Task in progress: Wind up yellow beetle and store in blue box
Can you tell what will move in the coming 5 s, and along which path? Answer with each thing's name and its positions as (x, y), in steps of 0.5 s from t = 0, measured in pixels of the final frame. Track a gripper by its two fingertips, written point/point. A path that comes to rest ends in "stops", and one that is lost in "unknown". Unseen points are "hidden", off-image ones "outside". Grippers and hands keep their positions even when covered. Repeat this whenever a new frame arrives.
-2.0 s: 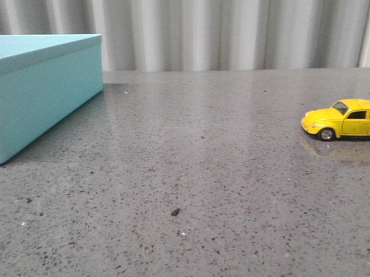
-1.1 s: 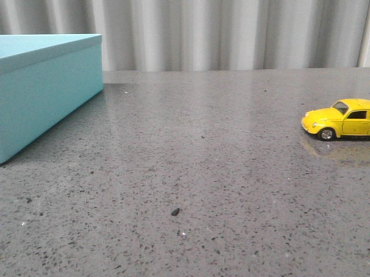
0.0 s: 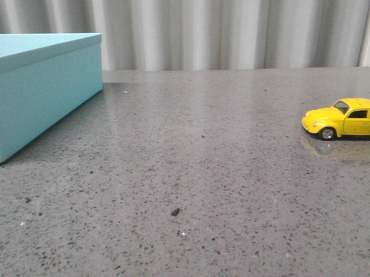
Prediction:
yellow toy beetle car: (349, 119) (349, 119) (349, 119) (349, 119) (349, 119) (349, 119) (349, 119) (348, 118) (344, 117) (347, 116) (365, 115)
right gripper: outside outside outside outside outside outside (366, 90)/(362, 85) (364, 102)/(360, 96) (359, 103)/(355, 98) (362, 102)/(358, 97) outside

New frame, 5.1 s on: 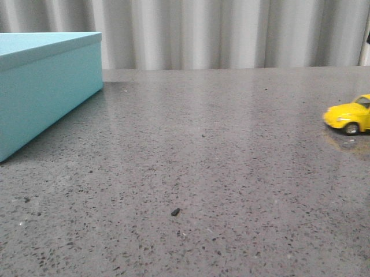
yellow toy beetle car: (369, 115) (246, 117) (149, 117) (142, 117) (135, 117) (131, 117) (134, 104) (139, 85) hidden hidden hidden
left gripper: outside outside outside outside outside (125, 128)/(130, 114) (128, 118)/(132, 107) (134, 98)/(138, 88) outside outside outside

